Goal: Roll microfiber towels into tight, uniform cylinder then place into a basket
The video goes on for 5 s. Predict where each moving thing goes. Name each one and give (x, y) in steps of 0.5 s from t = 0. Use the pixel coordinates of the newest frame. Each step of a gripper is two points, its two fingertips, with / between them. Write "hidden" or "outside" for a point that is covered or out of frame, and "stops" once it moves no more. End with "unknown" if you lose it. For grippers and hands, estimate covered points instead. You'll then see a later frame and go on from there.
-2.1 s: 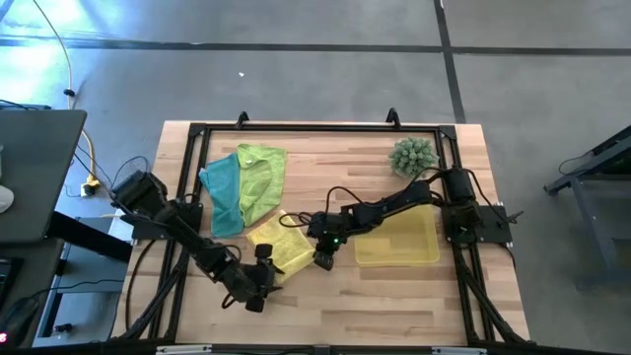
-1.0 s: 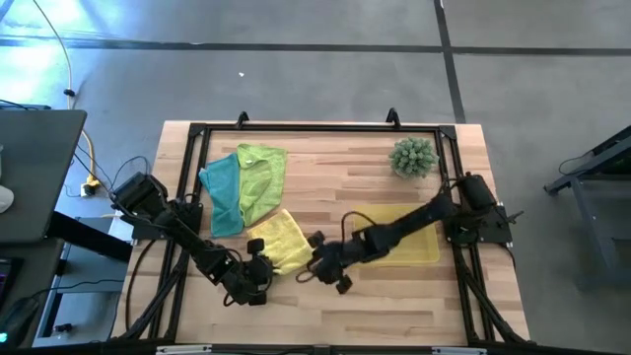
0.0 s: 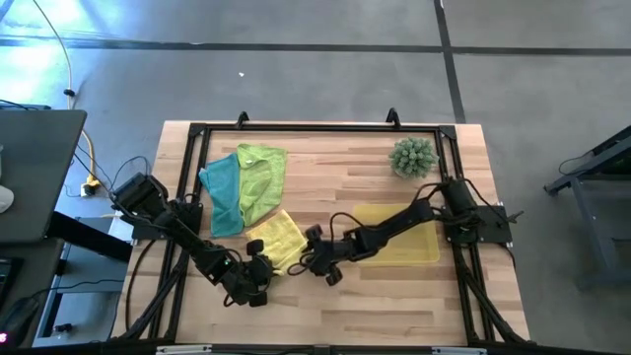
yellow microfiber towel: (278, 243) (277, 244) (281, 248) stops
robot's left gripper: (277, 274)/(277, 275) (276, 277)/(276, 278) (275, 282)/(275, 284) (276, 290)/(276, 297) (287, 273)/(287, 281) (280, 274)/(281, 280) stops
robot's right gripper: (307, 263)/(302, 250) (307, 253)/(307, 252) (312, 272)/(312, 272) (313, 266)/(313, 266) (312, 264)/(312, 264) (311, 264)/(311, 264) (312, 264)/(310, 257) (304, 268)/(301, 260) (305, 260)/(302, 252) (308, 268)/(306, 260) (308, 275)/(303, 262)

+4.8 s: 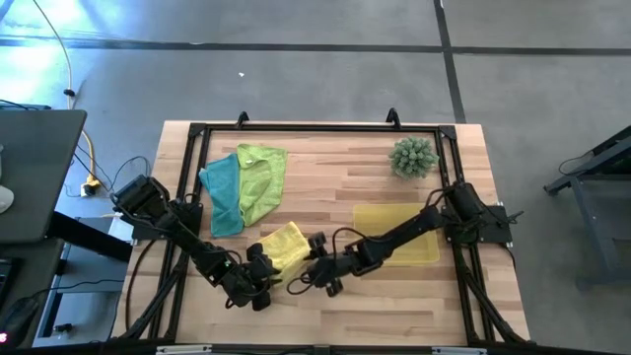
yellow microfiber towel: (285, 251) (285, 251) (284, 251) (284, 251) (289, 254) (297, 260) stops
robot's left gripper: (278, 275)/(280, 281) (279, 274)/(280, 281) (279, 274)/(280, 281) (279, 275)/(280, 282) (277, 281)/(277, 288) (284, 286)/(283, 294) (287, 276)/(287, 286) (281, 264)/(282, 274) (278, 268)/(279, 273) (276, 273)/(278, 276) (277, 276)/(279, 279)
robot's right gripper: (307, 271)/(304, 260) (307, 276)/(301, 263) (307, 268)/(302, 255) (308, 261)/(307, 256) (312, 269)/(312, 269) (316, 272)/(316, 272) (315, 270)/(315, 270) (315, 271)/(315, 270) (316, 271)/(315, 266) (319, 277)/(314, 269) (316, 273)/(312, 265)

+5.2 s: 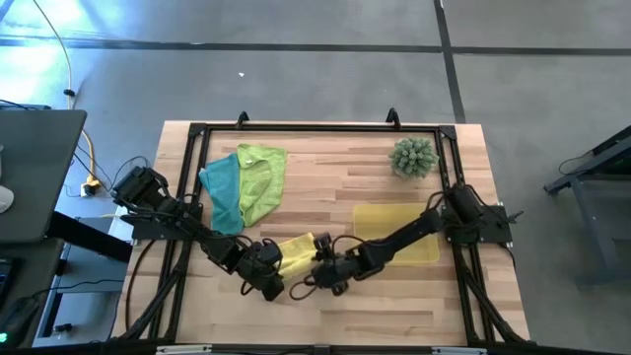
robot's left gripper: (277, 276)/(279, 279) (279, 274)/(280, 278) (274, 283)/(274, 293) (288, 276)/(287, 287) (291, 271)/(290, 282) (289, 272)/(289, 282) (288, 273)/(289, 282) (288, 273)/(290, 282) (287, 278)/(289, 287) (288, 286)/(288, 296) (295, 275)/(296, 285)
robot's right gripper: (315, 268)/(312, 259) (315, 264)/(313, 258) (318, 271)/(318, 271) (320, 271)/(320, 271) (320, 269)/(320, 269) (322, 270)/(319, 264) (323, 276)/(319, 269) (319, 268)/(316, 259) (316, 264)/(314, 255) (317, 264)/(317, 263) (322, 267)/(322, 267)

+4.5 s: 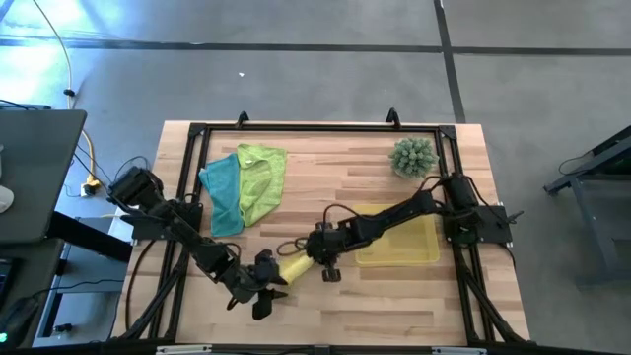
robot's left gripper: (288, 286)/(288, 296) (295, 275)/(296, 285) (293, 272)/(294, 281) (291, 272)/(293, 281) (291, 272)/(293, 281) (291, 272)/(293, 281) (286, 275)/(287, 285) (293, 269)/(294, 279) (294, 261)/(295, 270) stops
robot's right gripper: (317, 264)/(317, 263) (322, 267)/(322, 267) (321, 266)/(321, 265) (332, 265)/(329, 256) (319, 272)/(315, 263) (318, 266)/(315, 256) (318, 261)/(318, 261) (318, 263)/(318, 263) (318, 264)/(318, 262) (311, 272)/(307, 261) (306, 264)/(304, 254)

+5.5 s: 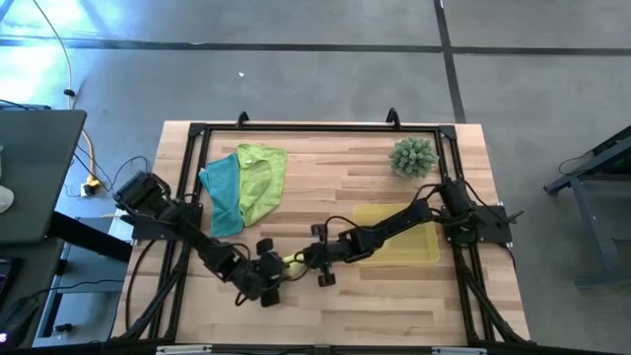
yellow microfiber towel: (295, 264) (315, 252) (361, 237) (378, 227) (377, 221) stops
green microfiber towel: (261, 181) (261, 181) (261, 181) (261, 181) (261, 181) (261, 181) (262, 182) (264, 183) (266, 183) (279, 222) (289, 253)
robot's left gripper: (290, 269)/(291, 279) (281, 283)/(282, 294) (284, 278)/(285, 289) (285, 277)/(285, 287) (288, 271)/(289, 281) (290, 266)/(292, 276) (297, 249)/(299, 258) (271, 190)/(278, 196) (272, 193)/(278, 199) (286, 234)/(289, 242) (288, 271)/(286, 281)
robot's right gripper: (309, 257)/(309, 256) (326, 250)/(326, 250) (382, 230)/(382, 229) (383, 228)/(383, 227) (381, 219)/(381, 219) (379, 226)/(382, 215) (371, 225)/(374, 212) (362, 240)/(360, 225) stops

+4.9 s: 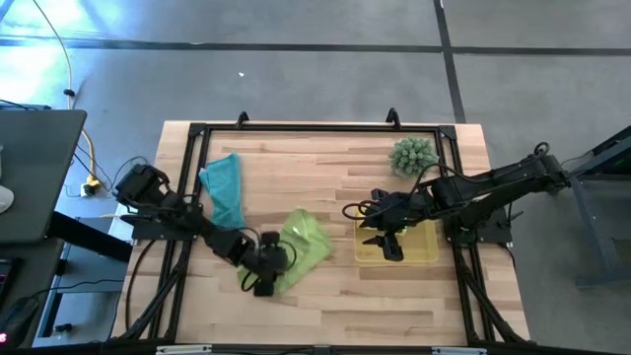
green microfiber towel: (289, 252) (292, 254) (295, 254) (298, 253) (302, 249) (307, 246) (309, 244) (309, 244) (307, 244) (303, 244) (298, 243)
robot's left gripper: (286, 265)/(284, 275) (278, 295)/(274, 305) (266, 285)/(263, 295) (295, 286)/(293, 296) (292, 267)/(290, 277) (288, 256)/(288, 266) (293, 237)/(295, 246) (297, 241)/(298, 248) (296, 247)/(296, 248) (266, 245)/(266, 245) (252, 272)/(252, 273)
robot's right gripper: (363, 243)/(361, 228) (359, 241)/(356, 226) (342, 242)/(342, 229) (336, 245)/(338, 233) (317, 262)/(320, 250) (317, 264)/(321, 253) (319, 261)/(322, 249) (319, 261)/(322, 249) (320, 261)/(323, 249) (322, 259)/(325, 247) (325, 254)/(327, 242)

